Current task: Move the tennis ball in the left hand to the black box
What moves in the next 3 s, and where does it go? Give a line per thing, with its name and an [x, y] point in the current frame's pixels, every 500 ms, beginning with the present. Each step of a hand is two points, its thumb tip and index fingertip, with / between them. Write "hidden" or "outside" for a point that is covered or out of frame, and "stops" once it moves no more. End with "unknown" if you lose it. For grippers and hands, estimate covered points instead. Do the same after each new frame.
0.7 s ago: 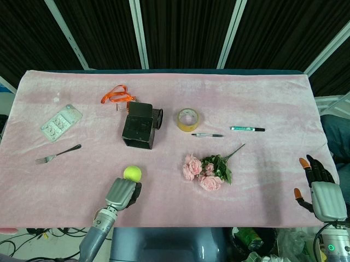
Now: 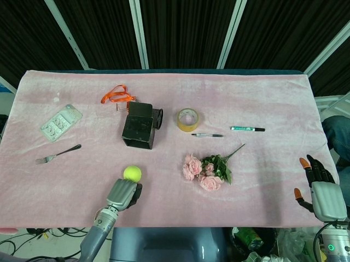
yellow tennis ball: [132, 174] [132, 174] [133, 167] [135, 152] hidden hidden [138, 136]
left robot hand: [139, 186]/[132, 190] [138, 185]/[132, 189] [138, 177]/[132, 181] [140, 160]/[134, 165] [142, 147]/[138, 151] [146, 145]/[141, 149] [146, 150]/[140, 154]

